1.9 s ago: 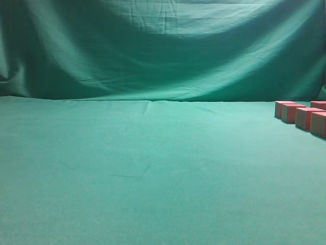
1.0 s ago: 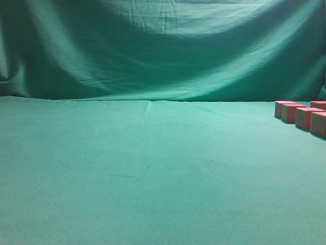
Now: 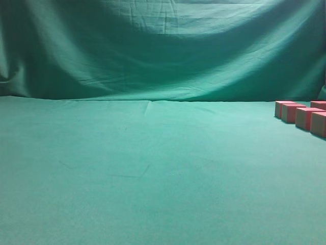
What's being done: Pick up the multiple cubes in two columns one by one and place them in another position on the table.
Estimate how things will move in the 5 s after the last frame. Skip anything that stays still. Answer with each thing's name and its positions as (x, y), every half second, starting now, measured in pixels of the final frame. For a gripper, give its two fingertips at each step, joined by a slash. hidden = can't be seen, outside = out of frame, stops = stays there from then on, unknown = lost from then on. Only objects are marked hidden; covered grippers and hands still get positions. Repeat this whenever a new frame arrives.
black robot gripper: outside outside outside outside outside outside outside outside (325, 116)/(325, 113) (255, 89)/(266, 86) (201, 78)/(220, 75)

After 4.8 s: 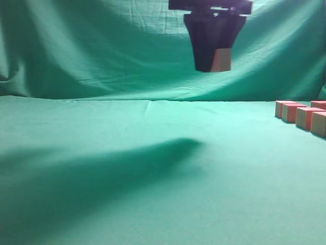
pink cube with pale top: (218, 60) (210, 82) (202, 103) (200, 112) (201, 116) stops
black robot gripper: (204, 70)/(223, 66) (197, 91)/(216, 87) (190, 112)/(208, 108) (188, 120)/(207, 116) (185, 124)/(210, 117) (180, 128)/(218, 117) (175, 67)/(216, 61) outside outside outside outside

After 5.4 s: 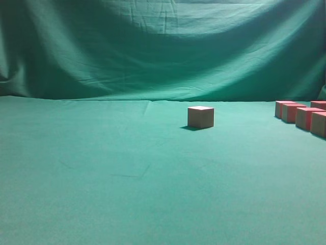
pink cube: hidden hidden hidden hidden hidden (170, 40) (161, 83) (161, 97) (165, 107) (168, 112) (170, 113)
black robot gripper: outside outside outside outside outside (163, 49)/(175, 46) (157, 92)/(164, 88) (157, 106)/(163, 103) (161, 116)/(167, 112) (166, 122)/(171, 117) (169, 123)/(173, 118)

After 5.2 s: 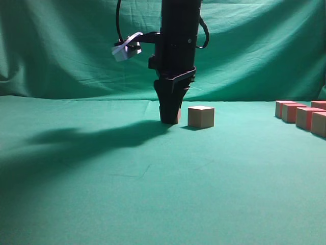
black robot gripper: (169, 123)/(173, 118) (169, 125)/(174, 118) (162, 107)/(177, 98) (157, 47)/(178, 38) outside outside outside outside (311, 60)/(325, 58) (302, 88)/(325, 87) (299, 113)/(325, 112)

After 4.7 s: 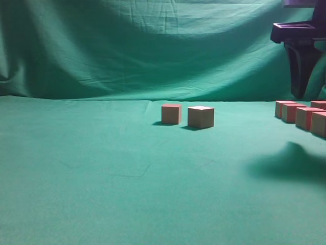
pink cube: (324, 125) (324, 125) (325, 125) (294, 72) (184, 35) (125, 72) (136, 99) (140, 108) (139, 112) (138, 115) (138, 115)
black robot gripper: (298, 98)/(325, 97) (299, 121)/(325, 120) (311, 132)/(325, 130) (280, 80)/(306, 78) (169, 42)/(198, 45) (112, 79)/(137, 81) (125, 108)/(148, 106) (130, 117)/(152, 115) (128, 121)/(152, 118) (126, 121)/(151, 119) (119, 109)/(147, 107)

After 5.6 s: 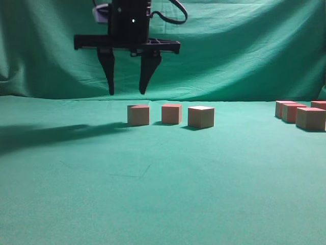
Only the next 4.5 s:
black robot gripper: (112, 94)/(143, 93) (106, 45)/(136, 46) outside outside outside outside outside outside outside outside

